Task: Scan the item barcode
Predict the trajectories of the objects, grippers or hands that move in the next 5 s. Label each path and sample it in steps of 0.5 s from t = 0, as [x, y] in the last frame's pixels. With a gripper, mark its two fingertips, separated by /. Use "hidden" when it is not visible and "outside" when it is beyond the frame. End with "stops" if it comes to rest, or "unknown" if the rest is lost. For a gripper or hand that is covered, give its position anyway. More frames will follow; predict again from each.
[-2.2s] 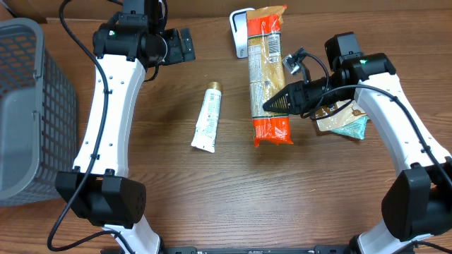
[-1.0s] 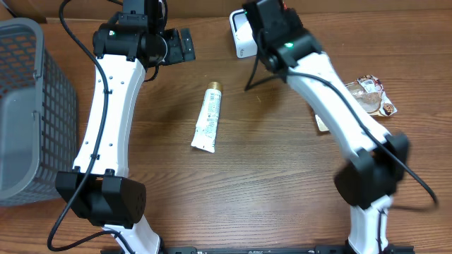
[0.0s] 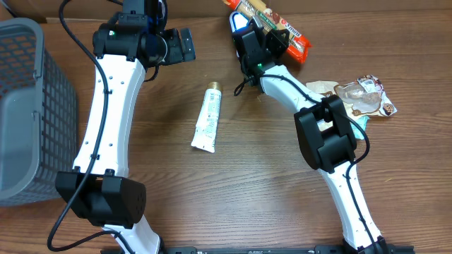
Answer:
orange-ended spaghetti packet: [267, 21] [269, 21] [268, 33] [326, 65] [365, 89] [365, 97] [365, 106] stops
white tube with gold cap: [208, 118] [208, 118] [208, 118] [208, 118] [208, 118] [208, 118] [208, 118] [207, 118] [206, 118] [227, 126] [239, 122]
robot's right gripper: [286, 35]/[287, 34] [287, 35]/[289, 33] [274, 59]/[276, 56] [339, 68]/[343, 69] [346, 115]/[356, 123] [360, 74]/[384, 95] [258, 61]/[277, 67] [206, 107]/[225, 109] [204, 127]/[214, 128] [229, 136]/[232, 136] [234, 135]/[250, 127]

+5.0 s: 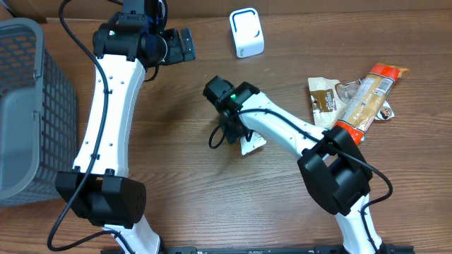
white tube with gold cap: [239, 122] [247, 119] [250, 117] [250, 119] [254, 119] [261, 112] [252, 90] [256, 94] [262, 30] [262, 7] [260, 11]
robot's right gripper: [234, 135]/[250, 127] [240, 132]/[262, 125] [256, 122]/[276, 121] [253, 137]/[270, 136] [253, 140]/[258, 140] [261, 127]/[262, 128] [256, 112]/[256, 112] [258, 116]/[258, 116] [274, 59]/[274, 59] [280, 26]/[280, 26] [276, 20]/[276, 20]

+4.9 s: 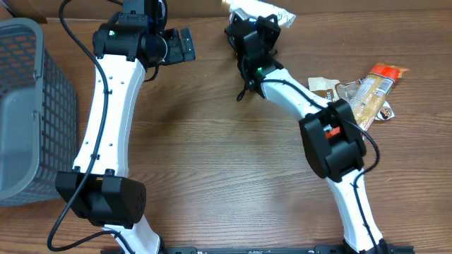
white tube with gold cap: [259, 11] [263, 15] [266, 12] [258, 11] [272, 34] [321, 93] [333, 105] [337, 109] stops
robot's right gripper: [275, 18]/[275, 18] [282, 24]/[282, 24] [282, 20]/[282, 20] [277, 23]/[277, 23] [304, 66]/[304, 66] [319, 108]/[319, 108] [321, 114]/[341, 126] [347, 74]/[381, 84] [366, 123]/[408, 122] [371, 123]/[416, 128] [343, 129]/[382, 122]

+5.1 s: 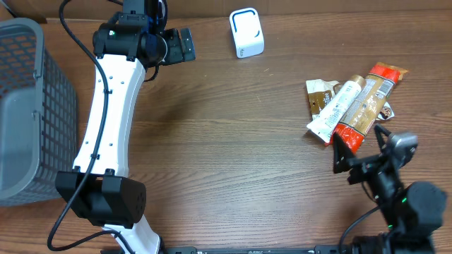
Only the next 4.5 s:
robot's left gripper: [153, 57]/[190, 48] [153, 57]/[190, 48] [153, 57]/[190, 48] [153, 57]/[190, 48] [146, 59]/[185, 51] [150, 85]/[188, 100] [146, 139]/[183, 151] [144, 144]/[182, 155] stops
robot's right gripper: [335, 134]/[373, 125] [323, 147]/[359, 136] stops

